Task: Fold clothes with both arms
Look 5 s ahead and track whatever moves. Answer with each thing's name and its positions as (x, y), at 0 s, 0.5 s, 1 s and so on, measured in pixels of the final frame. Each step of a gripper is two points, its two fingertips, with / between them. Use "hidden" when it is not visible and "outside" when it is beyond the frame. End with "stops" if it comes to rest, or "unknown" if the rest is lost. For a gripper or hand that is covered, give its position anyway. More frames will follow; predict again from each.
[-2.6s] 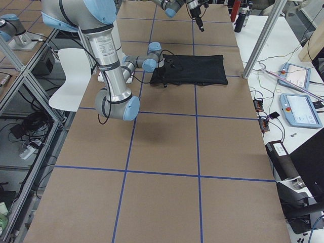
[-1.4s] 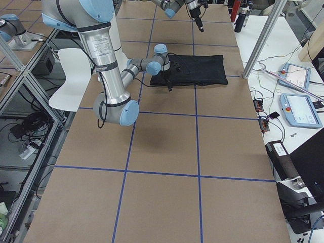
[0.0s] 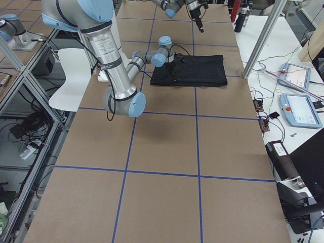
robot's right gripper: (170, 76)/(174, 83) (169, 79)/(173, 86) (169, 79)/(172, 86) (172, 82)/(176, 89) (174, 85)/(178, 92) (176, 79)/(180, 87) (176, 75)/(181, 82) (175, 77)/(179, 84) (175, 80)/(179, 87) (176, 83)/(181, 90) (180, 84)/(184, 91)

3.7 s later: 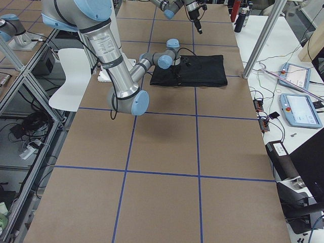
robot's right gripper: (174, 79)/(179, 86) (175, 81)/(180, 88) (178, 83)/(182, 90) (180, 83)/(185, 90) (184, 78)/(188, 85) (187, 75)/(192, 82) (191, 79)/(195, 86) (192, 81)/(197, 89) (194, 85)/(198, 92) (195, 80)/(199, 88) (193, 71)/(196, 80)

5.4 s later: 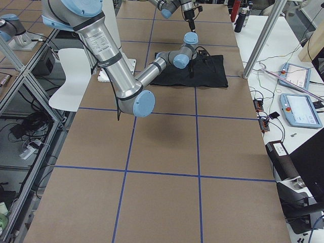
robot's left gripper: (192, 34)/(193, 35) (177, 42)/(180, 42) (166, 46)/(169, 47) (159, 50)/(162, 51) (156, 53)/(158, 54) (155, 54)/(157, 56) (155, 55)/(156, 57) (155, 56)/(156, 57) (156, 56)/(157, 56) stops
robot's right gripper: (188, 66)/(189, 76) (181, 59)/(179, 70) (175, 56)/(173, 67) (174, 55)/(172, 66) (174, 55)/(171, 67) (174, 56)/(171, 67) (174, 55)/(172, 67) (173, 56)/(171, 67) (173, 56)/(171, 68) (173, 56)/(171, 68) (170, 57)/(167, 68)

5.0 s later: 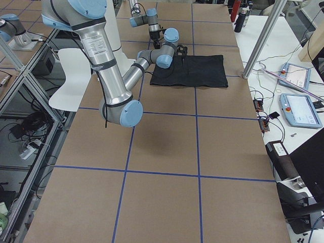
robot's right gripper: (170, 57)/(168, 68) (165, 61)/(160, 71) (161, 69)/(157, 79) (159, 73)/(155, 82) (157, 74)/(153, 83) (157, 76)/(153, 84) (156, 76)/(152, 84) (156, 77)/(153, 84) (156, 78)/(153, 83) (155, 79)/(154, 81) (155, 79)/(155, 80)

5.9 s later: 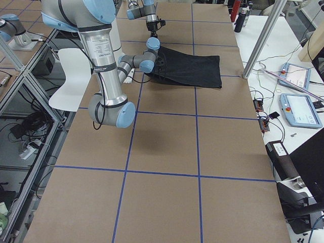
black garment: (184, 68) (177, 67) (169, 66) (168, 65) (171, 66) (174, 66) (178, 65) (181, 65) (182, 65) stops
robot's left gripper: (155, 48)/(155, 48) (143, 46)/(143, 46) (136, 44)/(136, 44) (135, 42)/(135, 42) (147, 40)/(147, 39) (163, 40)/(163, 40) (174, 37)/(174, 37) (182, 43)/(183, 43) (188, 41)/(188, 41) (191, 45)/(191, 45) (192, 45)/(192, 45)
robot's right gripper: (146, 72)/(146, 72) (140, 72)/(140, 72) (134, 70)/(134, 70) (138, 69)/(138, 69) (151, 69)/(151, 69) (163, 67)/(163, 67) (177, 66)/(177, 66) (185, 65)/(185, 65) (190, 65)/(190, 65) (193, 70)/(193, 70) (194, 73)/(194, 73)

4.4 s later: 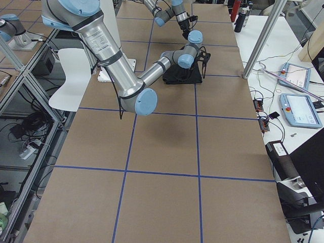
robot's left gripper: (191, 44)/(191, 44) (192, 45)/(192, 45) (192, 46)/(192, 46) (193, 45)/(194, 45) (193, 44)/(197, 43) (194, 41)/(200, 40) stops
robot's right gripper: (192, 68)/(192, 69) (194, 72)/(194, 73) (195, 73)/(194, 73) (195, 72)/(194, 74) (197, 69)/(192, 77) (196, 65)/(192, 76) (194, 65)/(191, 76) (188, 68)/(190, 78) (186, 72)/(188, 78) (186, 74)/(188, 80) (184, 76)/(186, 80)

